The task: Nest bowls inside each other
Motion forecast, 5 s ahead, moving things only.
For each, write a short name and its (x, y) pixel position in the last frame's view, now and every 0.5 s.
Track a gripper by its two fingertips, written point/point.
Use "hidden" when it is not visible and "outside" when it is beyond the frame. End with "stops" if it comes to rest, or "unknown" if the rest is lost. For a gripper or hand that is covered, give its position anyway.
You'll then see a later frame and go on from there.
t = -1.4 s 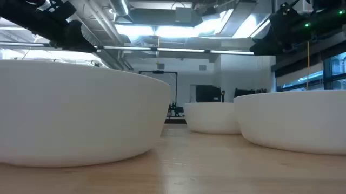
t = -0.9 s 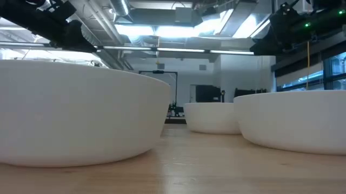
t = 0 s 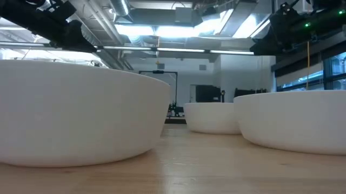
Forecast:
robot's left gripper: (93, 53)/(97, 53) (93, 53)/(97, 52) (93, 53)/(97, 53) (93, 53)/(97, 53) (94, 52)/(96, 53) (93, 53)/(97, 52) (100, 61)/(102, 58) (100, 83)/(101, 83) (96, 97)/(95, 100) (93, 105)/(92, 108) (95, 105)/(95, 109)
robot's right gripper: (250, 50)/(254, 53) (248, 45)/(251, 49) (246, 35)/(248, 40) (240, 29)/(242, 34) (242, 56)/(244, 58) (240, 50)/(243, 54) (237, 53)/(240, 57) (234, 64)/(237, 66) (231, 61)/(234, 65) stops

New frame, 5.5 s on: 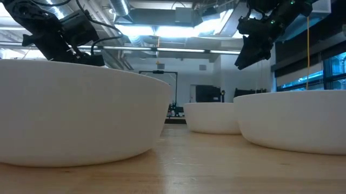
white bowl: hidden hidden hidden hidden hidden hidden hidden hidden hidden (243, 80) (234, 82)
robot's right gripper: (236, 66)/(239, 69) (228, 71)/(231, 74) (222, 77)/(224, 80) (240, 91)/(244, 95) (254, 87)/(260, 90) (262, 99)/(267, 103) (267, 110)/(271, 112) (271, 117)/(273, 117) (265, 112)/(266, 112) (239, 76)/(239, 76) (223, 50)/(223, 50)

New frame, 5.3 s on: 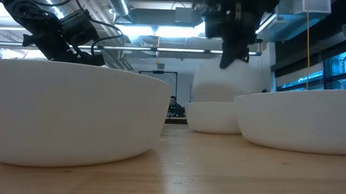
white bowl: (221, 118) (231, 118) (234, 118) stops
white bowl: (227, 84) (232, 103) (233, 107) (234, 108) stops
robot's left gripper: (100, 102)/(101, 106) (101, 102)/(101, 105) (101, 102)/(101, 105) (102, 101)/(102, 104) (107, 98)/(108, 101) (105, 101)/(105, 104) (99, 105)/(99, 108) (95, 116)/(95, 119) (101, 118)/(101, 119) (109, 108)/(109, 108) (156, 54)/(156, 54)
robot's right gripper: (224, 70)/(224, 70) (227, 100)/(227, 100) (232, 103)/(232, 103) (209, 79)/(210, 82) (206, 51)/(208, 53) (233, 54)/(236, 56) (237, 47)/(241, 50) stops

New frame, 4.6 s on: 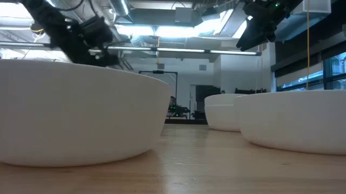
white bowl: (236, 117) (236, 117) (236, 117) (236, 117) (235, 117) (230, 117) (219, 117) stops
white bowl: (236, 109) (236, 109) (236, 109) (236, 109) (235, 109) (230, 110) (219, 110) stops
white bowl: hidden hidden (195, 47) (224, 54) (230, 71) (226, 91) (219, 96) stops
robot's left gripper: (117, 101)/(117, 101) (163, 45)/(163, 45) (204, 42)/(204, 42) (233, 46)/(233, 46) (237, 69)/(237, 69) (233, 88)/(233, 88) (228, 94)/(228, 94) (229, 93)/(230, 92) (228, 67)/(230, 64) (208, 49)/(209, 45) (183, 50)/(179, 43)
robot's right gripper: (237, 47)/(241, 50) (238, 48)/(241, 51) (241, 53)/(246, 55) (245, 57)/(251, 58) (245, 57)/(251, 58) (245, 57)/(251, 58) (245, 57)/(250, 58) (245, 57)/(250, 58) (245, 57)/(250, 58) (239, 52)/(243, 56) (238, 46)/(241, 50)

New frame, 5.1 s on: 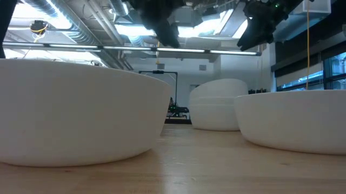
white bowl: (219, 98) (219, 98) (219, 98) (219, 98) (219, 98) (219, 98) (219, 98) (219, 98) (219, 102) (218, 105) (218, 105)
white bowl: (64, 112) (64, 112) (64, 112) (64, 112) (64, 112) (105, 84) (170, 44) (211, 39) (217, 65) (216, 81) (215, 87)
robot's left gripper: (177, 47)/(172, 39) (155, 50)/(146, 41) (140, 60)/(129, 49) (127, 96)/(117, 91) (125, 111)/(117, 109) (126, 109)/(126, 109) (181, 46)/(181, 46) (192, 43)/(192, 43) (203, 76)/(203, 76) (198, 82)/(198, 82) (199, 81)/(201, 79)
robot's right gripper: (238, 46)/(241, 50) (239, 47)/(242, 51) (243, 51)/(245, 54) (243, 50)/(245, 54) (243, 50)/(245, 54) (243, 50)/(245, 54) stops

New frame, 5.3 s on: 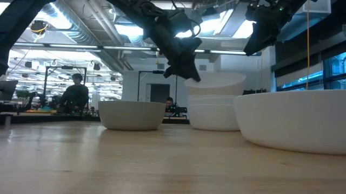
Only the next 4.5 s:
white bowl: (216, 87) (215, 91) (214, 94) (214, 97) stops
white bowl: (310, 122) (310, 122) (310, 122) (310, 122) (310, 122) (310, 122) (308, 121) (295, 115) (263, 71) (227, 63)
robot's left gripper: (197, 82)/(199, 81) (196, 84)/(200, 81) (205, 41)/(206, 34) (214, 42)/(217, 34) (242, 67)/(250, 59) (239, 101)/(248, 97) (237, 106)/(246, 102) (238, 109)/(240, 109) (238, 78)/(239, 78) (203, 58)/(203, 58)

